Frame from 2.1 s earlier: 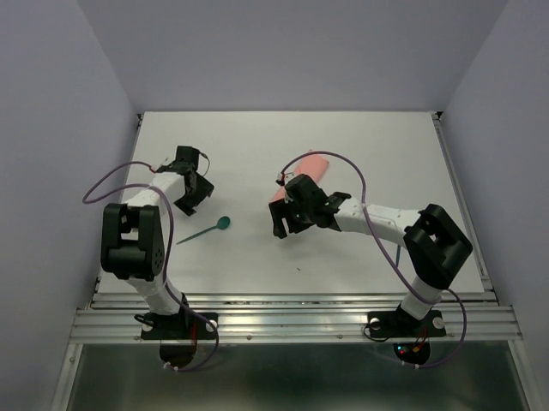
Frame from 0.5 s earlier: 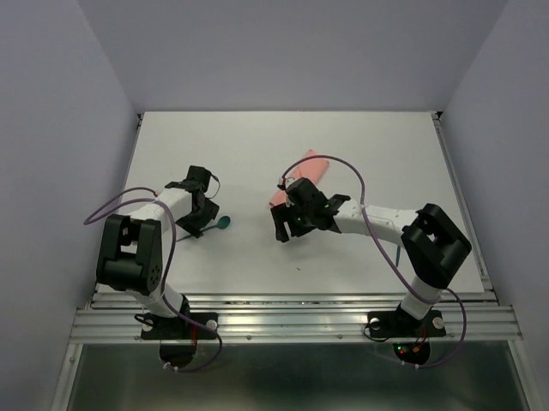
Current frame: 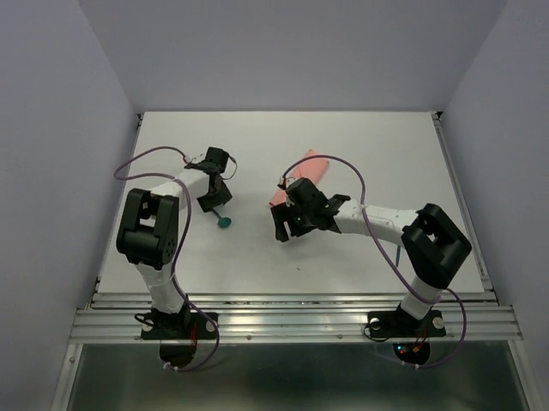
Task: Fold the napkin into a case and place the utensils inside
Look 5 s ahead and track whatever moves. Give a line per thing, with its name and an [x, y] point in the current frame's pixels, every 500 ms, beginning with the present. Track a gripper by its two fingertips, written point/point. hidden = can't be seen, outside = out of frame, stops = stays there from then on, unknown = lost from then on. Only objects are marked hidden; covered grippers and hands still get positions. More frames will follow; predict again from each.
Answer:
teal spoon: [211, 208] [225, 207] [235, 205] [235, 197] [250, 173] [270, 173] [281, 182] [283, 189] stops
robot's left gripper: [211, 209]/[224, 203] [231, 205]/[247, 204] [229, 208]/[243, 209] [234, 208]/[234, 208] [250, 172]/[250, 172] [275, 177]/[275, 177] [281, 187]/[281, 187] [285, 192]/[285, 192] [284, 201]/[284, 201] stops
robot's right gripper: [277, 237]/[294, 229] [323, 181]/[344, 184] [332, 180]/[352, 184] [332, 182]/[352, 186] [332, 183]/[352, 188] [344, 155]/[352, 160] [328, 147]/[333, 150] [316, 149]/[321, 152] stops

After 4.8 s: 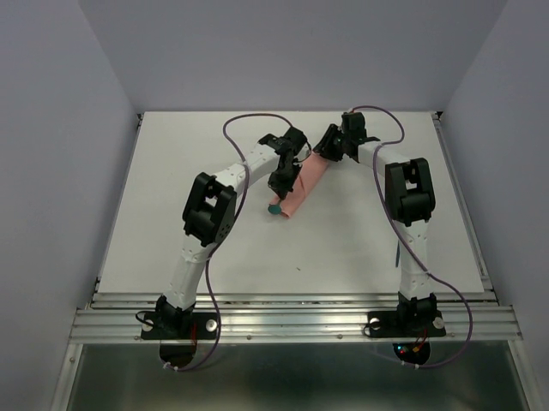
pink folded napkin: [299, 183] [298, 185] [294, 188] [293, 190] [290, 192] stops
robot's left gripper: [284, 198]/[284, 198] [284, 198]/[284, 198] [286, 199]/[286, 199] [286, 198]/[286, 198] [285, 192]/[285, 192] [285, 191]/[285, 191] [286, 188]/[286, 188] [285, 187]/[287, 188] [280, 185]/[289, 191] [274, 179]/[287, 186] [258, 176]/[276, 180]
robot's right gripper: [313, 152]/[319, 155] [311, 153]/[318, 157] [306, 156]/[313, 160] [305, 157]/[311, 161] [302, 159]/[309, 163] [302, 160]/[308, 164] [302, 160]/[308, 164] [302, 160]/[308, 164] [304, 160]/[314, 165] [330, 135]/[346, 145] [399, 183]/[416, 199]

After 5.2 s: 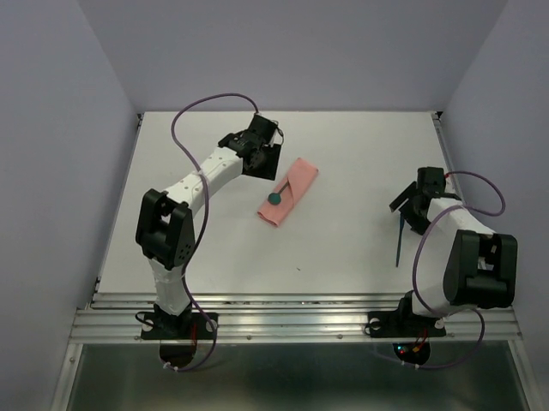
pink folded napkin: [288, 192] [288, 192] [292, 193] [298, 195] stops
dark blue knife: [400, 241] [392, 240] [361, 241] [358, 241] [358, 241] [358, 225] [350, 214] [341, 208] [334, 209] [335, 218] [320, 212]
robot's left gripper: [250, 173]/[269, 176] [228, 191]/[245, 188] [248, 208]/[264, 205] [267, 216]/[284, 215] [254, 212]/[270, 210] [248, 211]/[265, 208] [247, 213]/[263, 210] [246, 212]/[263, 210] [246, 212]/[262, 210] [247, 213]/[264, 210] [264, 215]/[280, 213]
robot's right gripper: [395, 211]/[412, 227] [375, 221]/[391, 234] [344, 221]/[362, 233] [360, 228]/[378, 241] [350, 245]/[366, 261] [351, 214]/[368, 225] [349, 206]/[349, 206] [338, 208]/[350, 209] [331, 215]/[333, 215] [336, 222]/[336, 222] [319, 215]/[319, 215]

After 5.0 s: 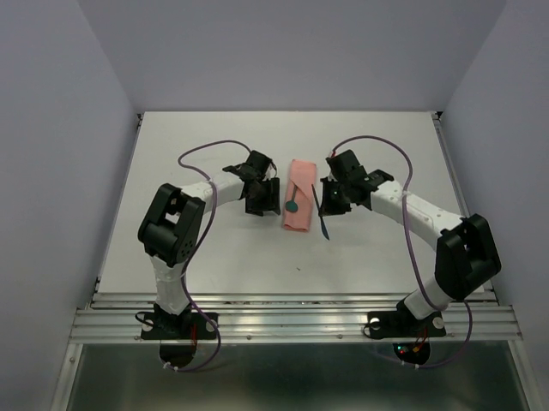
dark blue knife: [320, 212] [313, 224] [309, 220] [305, 209] [305, 200] [306, 197] [307, 198] [309, 199] [310, 199] [308, 195] [308, 190]
robot's left gripper: [264, 215]/[280, 213] [273, 218]/[289, 216] [274, 219]/[290, 218] [270, 222]/[286, 221] stops
robot's right gripper: [319, 215]/[319, 215] [312, 227]/[312, 227] [309, 221]/[309, 221] [307, 211]/[307, 211] [308, 203]/[308, 203] [305, 199]/[311, 200] [309, 203]/[312, 204] [311, 206]/[314, 206] [311, 206]/[313, 207] [311, 202]/[311, 202] [310, 195]/[310, 195]

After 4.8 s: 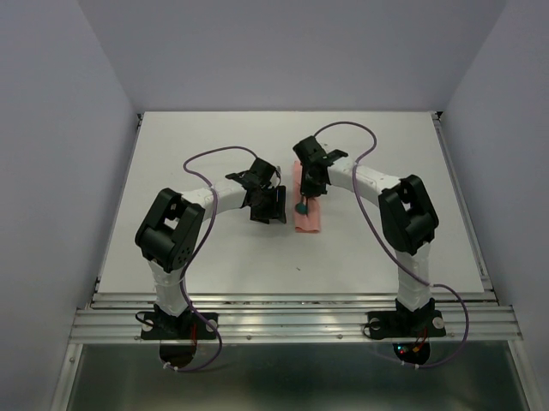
robot's left gripper: [270, 222]/[286, 222] [270, 222]/[286, 222] [270, 222]/[286, 222] [270, 222]/[286, 221] [270, 222]/[286, 221] [270, 222]/[286, 221] [270, 222]/[286, 221] [270, 222]/[286, 221] [270, 222]/[286, 221] [269, 221]/[285, 221] [251, 200]/[268, 199]
robot's right gripper: [309, 195]/[309, 195] [309, 195]/[312, 196] [313, 195]/[317, 195] [305, 200]/[316, 201] [302, 198]/[308, 199] [304, 198]/[305, 198] [305, 197]/[306, 197] [304, 196]/[305, 196] [303, 197]/[308, 197] [307, 188]/[330, 189] [371, 180]/[397, 195]

